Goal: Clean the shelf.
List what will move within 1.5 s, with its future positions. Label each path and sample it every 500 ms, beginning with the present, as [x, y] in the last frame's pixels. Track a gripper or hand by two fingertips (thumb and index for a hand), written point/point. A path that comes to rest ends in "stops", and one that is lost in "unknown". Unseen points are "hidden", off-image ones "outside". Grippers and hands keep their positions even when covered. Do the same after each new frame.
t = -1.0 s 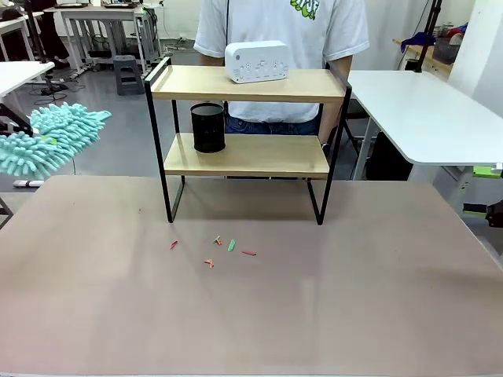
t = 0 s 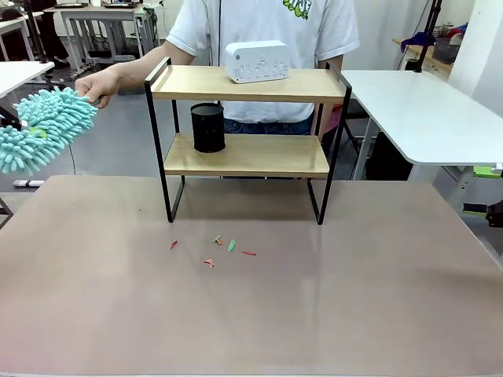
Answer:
teal microfiber duster: [46, 130] [52, 126] [114, 59] [199, 45]
hand on the left: [86, 100]/[78, 96] [96, 100]/[86, 95] [154, 96]/[146, 101] [211, 103]/[216, 113]
robot's left gripper: [46, 137]/[43, 143] [48, 119]/[35, 155] [78, 123]/[73, 162] [102, 137]/[113, 176]

